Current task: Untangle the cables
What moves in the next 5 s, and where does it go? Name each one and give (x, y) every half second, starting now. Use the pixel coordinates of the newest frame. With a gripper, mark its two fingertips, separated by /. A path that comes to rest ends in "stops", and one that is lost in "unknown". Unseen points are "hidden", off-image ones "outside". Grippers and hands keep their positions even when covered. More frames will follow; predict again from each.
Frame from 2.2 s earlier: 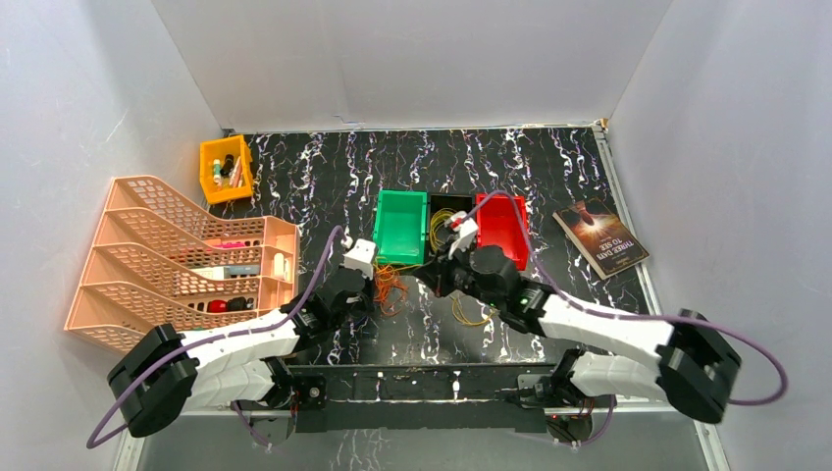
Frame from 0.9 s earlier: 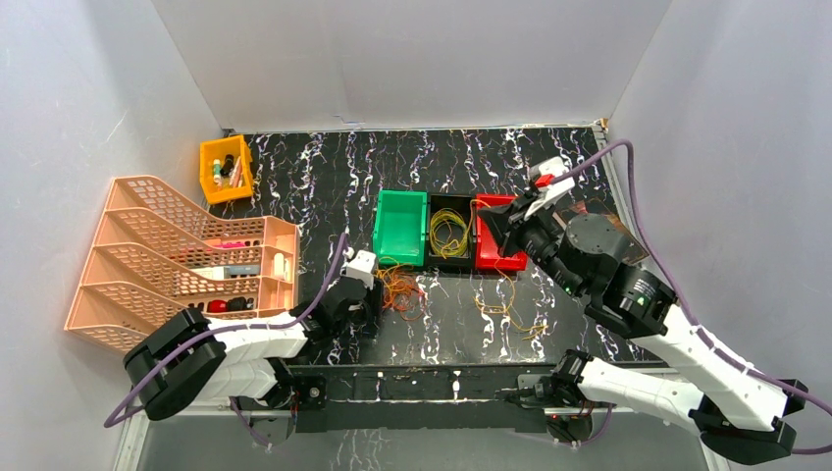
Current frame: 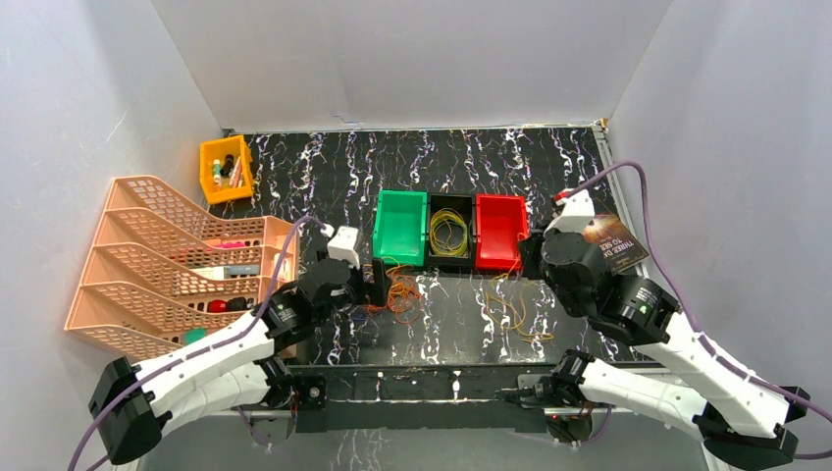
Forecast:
yellow cable: (514, 308) (512, 312) (513, 322) (513, 333) (513, 335) (510, 333) (506, 322) (515, 283) (525, 220) (525, 189) (528, 187)
robot's left gripper: (356, 272)/(391, 280) (381, 272)/(414, 282) (383, 269)/(415, 280) (380, 272)/(412, 283) (380, 272)/(413, 282) (380, 272)/(413, 283) (381, 273)/(413, 284) (384, 271)/(417, 281) (372, 270)/(407, 277) (361, 269)/(397, 273) (360, 270)/(396, 273)
robot's right gripper: (520, 242)/(520, 242) (509, 275)/(509, 275) (478, 300)/(498, 299) (472, 310)/(500, 310) (477, 319)/(505, 320) (478, 299)/(503, 303) (491, 293)/(493, 294) (496, 286)/(496, 286) (508, 240)/(508, 240) (520, 192)/(520, 192) (516, 167)/(516, 167)

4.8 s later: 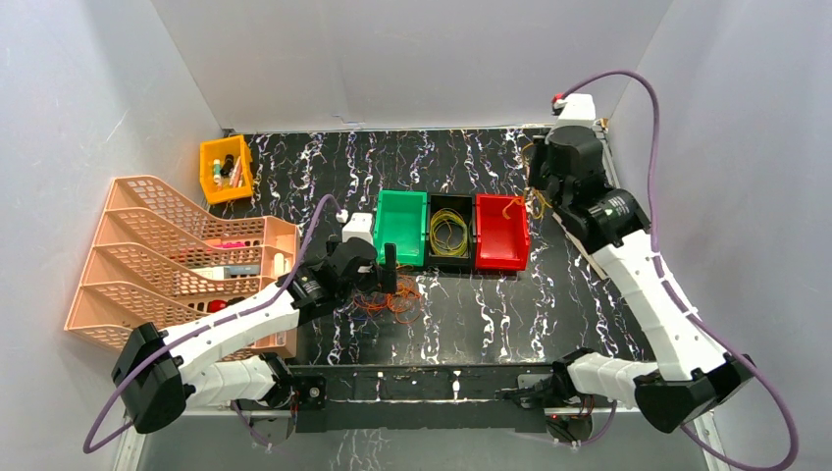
yellow cable: (530, 186) (523, 190) (519, 204) (506, 210) (495, 213) (488, 213) (497, 204) (480, 207) (455, 214) (447, 227) (449, 232)
robot's right gripper: (538, 160)/(538, 160) (521, 168)/(521, 168) (513, 186)/(513, 186) (492, 194)/(492, 194) (481, 197)/(481, 197) (485, 202)/(485, 202) (493, 188)/(493, 188) (462, 177)/(462, 177) (440, 207)/(440, 207) (447, 223)/(447, 223) (453, 204)/(453, 204)

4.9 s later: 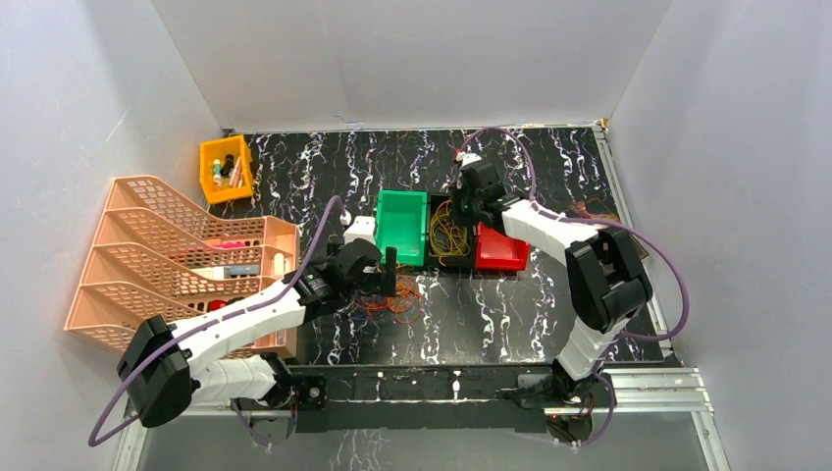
robot's right gripper: (451, 218)/(451, 218) (454, 203)/(454, 203) (448, 226)/(448, 226) (447, 236)/(457, 232) (450, 222)/(465, 216) (440, 206)/(454, 203) (433, 199)/(445, 199) (447, 208)/(453, 208) (449, 217)/(456, 217) (443, 189)/(459, 186) (452, 220)/(466, 216)

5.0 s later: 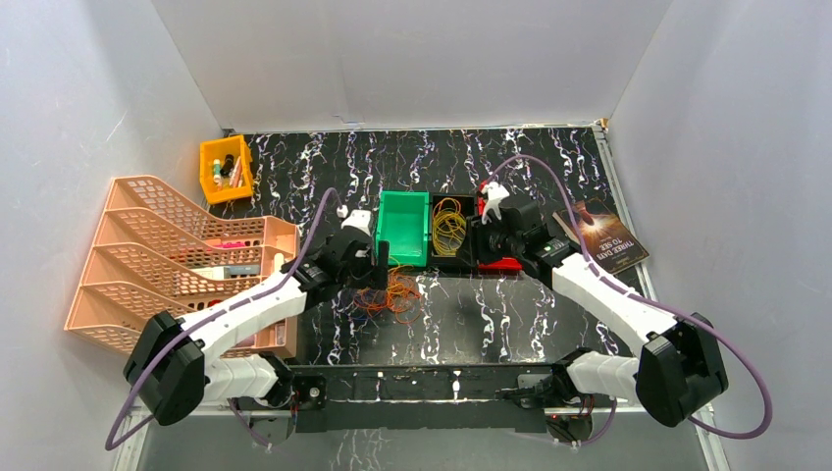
yellow cable: (389, 278) (386, 281) (385, 281) (383, 281) (380, 275) (393, 281) (400, 287) (403, 288) (405, 288) (410, 269) (406, 244)
robot's left gripper: (357, 272)/(387, 276) (345, 262)/(370, 264) (350, 271)/(366, 272) (357, 271)/(357, 271) (365, 257)/(365, 257) (389, 271)/(389, 271) (413, 273)/(413, 273) (416, 267)/(416, 267) (420, 262)/(420, 262) (418, 228)/(418, 228) (393, 178)/(393, 178)
robot's right gripper: (457, 252)/(469, 249) (457, 257)/(469, 254) (458, 258)/(469, 255) (458, 259)/(469, 256) (462, 250)/(476, 246) (457, 251)/(475, 242) (445, 272)/(460, 251) (421, 288)/(427, 266) (405, 277)/(409, 268) (400, 284)/(401, 283) (428, 305)/(428, 305)

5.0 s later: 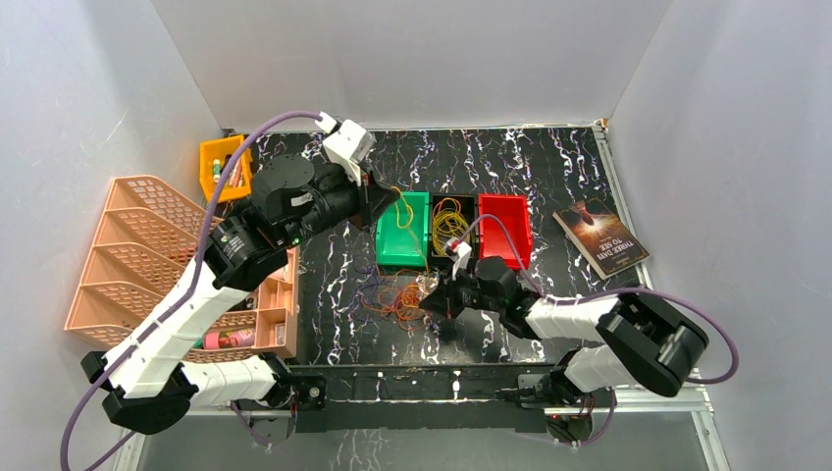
yellow cable: (407, 245) (395, 233) (383, 222) (377, 214) (386, 207) (382, 213) (389, 215) (409, 201) (409, 198) (417, 193) (432, 205)
orange cable: (406, 303) (408, 305) (410, 306) (411, 307) (413, 306) (425, 296) (433, 289) (438, 290) (446, 311) stops
robot's left gripper: (399, 190)/(399, 190) (381, 169)/(381, 169) (349, 121)/(349, 121) (352, 109)/(352, 109) (364, 102)/(364, 102) (347, 131)/(347, 131) (363, 202)/(363, 202) (366, 197)/(366, 197) (367, 199)/(367, 199) (379, 201)/(379, 201) (419, 221)/(419, 221)
robot's right gripper: (420, 303)/(421, 303) (437, 302)/(438, 301) (445, 310)/(450, 307) (436, 304)/(452, 287) (391, 268)/(403, 245) (404, 245)/(404, 245) (429, 193)/(429, 193) (454, 162)/(454, 162) (466, 137)/(466, 137) (468, 149)/(468, 149) (452, 183)/(452, 183)

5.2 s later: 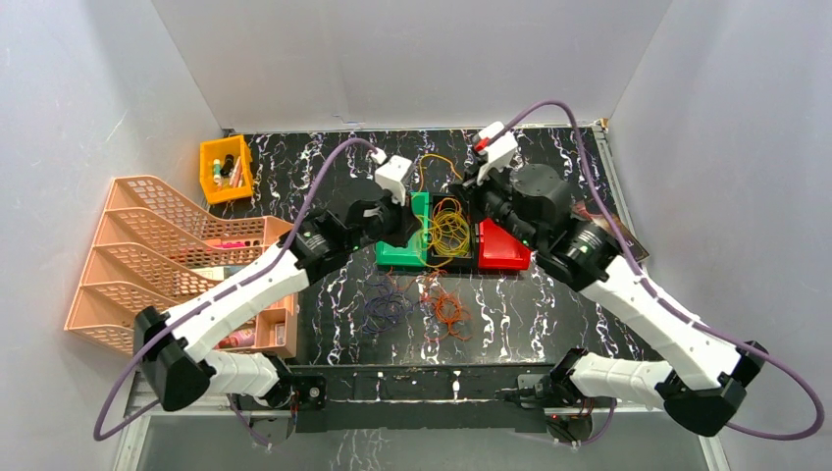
yellow cable: (439, 212) (447, 205) (455, 209) (456, 216) (455, 219) (452, 220) (451, 221) (446, 225) stops
robot's left gripper: (421, 222)/(421, 222) (429, 226)/(429, 226) (445, 221)/(445, 221) (446, 221)/(448, 222) (437, 204)/(448, 208) (398, 205)/(413, 211) (361, 215)/(379, 220) (357, 224)/(376, 229) (355, 229)/(374, 234) stops
robot's right gripper: (451, 184)/(451, 184) (468, 178)/(468, 178) (482, 188)/(482, 188) (487, 184)/(487, 184) (480, 187)/(480, 187) (473, 192)/(473, 192) (472, 194)/(472, 194) (454, 215)/(454, 215) (447, 230)/(458, 221) (451, 210)/(472, 197) (445, 215)/(449, 212)

